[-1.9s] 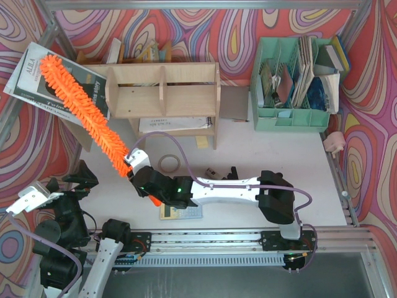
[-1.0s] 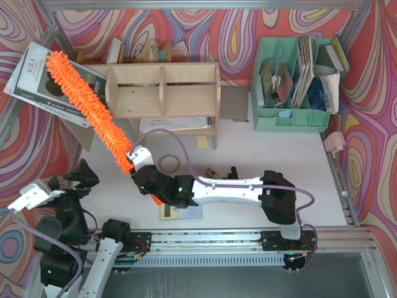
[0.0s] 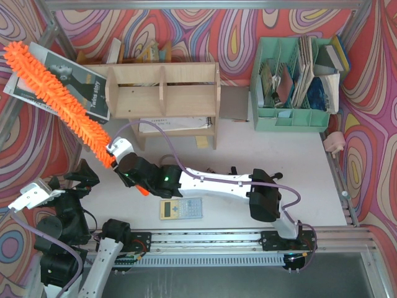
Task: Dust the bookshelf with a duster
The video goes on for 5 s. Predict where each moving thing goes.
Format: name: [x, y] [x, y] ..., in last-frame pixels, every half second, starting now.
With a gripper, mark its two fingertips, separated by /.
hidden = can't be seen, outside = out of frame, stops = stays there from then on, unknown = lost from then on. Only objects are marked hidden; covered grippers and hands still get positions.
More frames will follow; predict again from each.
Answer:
orange fluffy duster: [72, 112] [91, 96] [108, 83] [108, 106] [115, 109] [137, 97] [133, 102] [143, 101] [156, 95] [156, 95] [167, 94]
robot's right gripper: [119, 172]/[124, 167] [128, 165]/[133, 162] [115, 153]/[122, 152] [102, 164]/[109, 164] [113, 167]/[119, 167] [125, 156]/[132, 157] [114, 155]/[120, 156] [133, 159]/[139, 160] [147, 151]/[153, 153] [143, 151]/[149, 153] [166, 146]/[172, 148]

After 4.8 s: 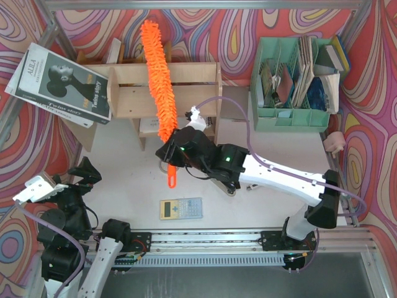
orange fluffy duster: [162, 96] [178, 90] [197, 89] [204, 85] [178, 88] [148, 128] [142, 147] [140, 150] [144, 150] [155, 147] [160, 144]
robot's right gripper: [158, 152]/[164, 153] [169, 142]/[175, 144] [172, 147]/[177, 148] [188, 141]/[193, 143] [161, 159]/[166, 158] [149, 190]/[155, 189] [144, 204]/[150, 203] [137, 208]/[143, 207] [154, 200]/[160, 201] [151, 205]/[157, 205] [157, 201]/[163, 201]

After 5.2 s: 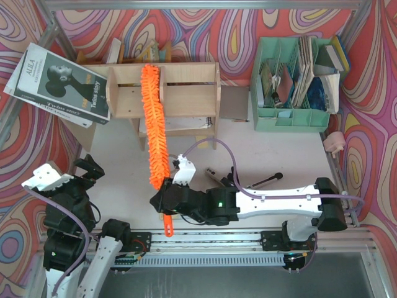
orange fluffy duster: [157, 142] [140, 146] [139, 147] [138, 148] [145, 147] [137, 152] [139, 148] [140, 150] [156, 144] [158, 132] [177, 122]
robot's right gripper: [152, 201]/[158, 201] [142, 205]/[148, 204] [150, 201]/[156, 201] [142, 205]/[148, 204] [142, 204]/[148, 203] [140, 206]/[146, 206] [142, 204]/[148, 203] [139, 208]/[145, 207] [160, 199]/[165, 199] [150, 196]/[156, 195] [171, 190]/[176, 189]

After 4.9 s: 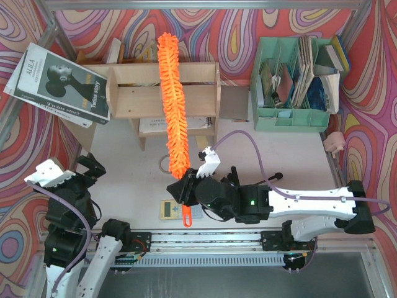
orange fluffy duster: [176, 120] [181, 130] [182, 132] [179, 139] [182, 144] [185, 145] [180, 144] [178, 143] [187, 141] [192, 141] [198, 141]
robot's right gripper: [168, 188]/[174, 187] [175, 191]/[181, 191] [175, 193]/[181, 193] [170, 200]/[175, 199] [178, 199]/[183, 199] [167, 203]/[172, 202] [184, 195]/[190, 196] [174, 199]/[180, 199] [187, 193]/[192, 194] [179, 197]/[185, 197] [185, 194]/[190, 195]

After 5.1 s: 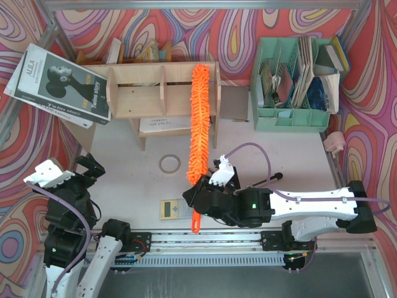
orange fluffy duster: [199, 140] [174, 144] [176, 146] [197, 147] [175, 148] [197, 146] [192, 145] [198, 143] [203, 129] [209, 112] [215, 96]
robot's right gripper: [185, 194]/[190, 195] [168, 202]/[174, 202] [169, 203]/[175, 203] [184, 199]/[190, 200] [169, 204]/[175, 204] [186, 197]/[191, 198] [179, 198]/[185, 199] [185, 195]/[191, 197] [184, 193]/[190, 194] [186, 183]/[192, 183] [208, 168]/[214, 167]

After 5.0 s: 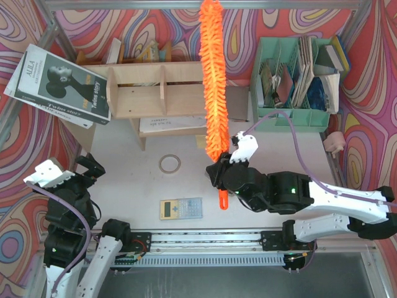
orange fluffy duster: [215, 95] [169, 133] [160, 167] [154, 183] [142, 171] [128, 163] [130, 161] [138, 161] [124, 165] [132, 164] [146, 158]
robot's left gripper: [63, 169]/[88, 153] [65, 167]/[90, 152] [64, 168]/[89, 152] [55, 175]/[79, 156] [49, 180]/[72, 159] [40, 191]/[59, 167] [41, 190]/[60, 165] [42, 188]/[62, 164] [44, 186]/[64, 162] stops
robot's right gripper: [208, 169]/[214, 168] [205, 193]/[210, 189] [207, 211]/[210, 206] [201, 219]/[204, 213] [181, 205]/[184, 201] [158, 199]/[162, 195] [147, 197]/[151, 194] [162, 195]/[167, 192] [144, 211]/[148, 207] [158, 202]/[163, 198] [162, 196]/[167, 193]

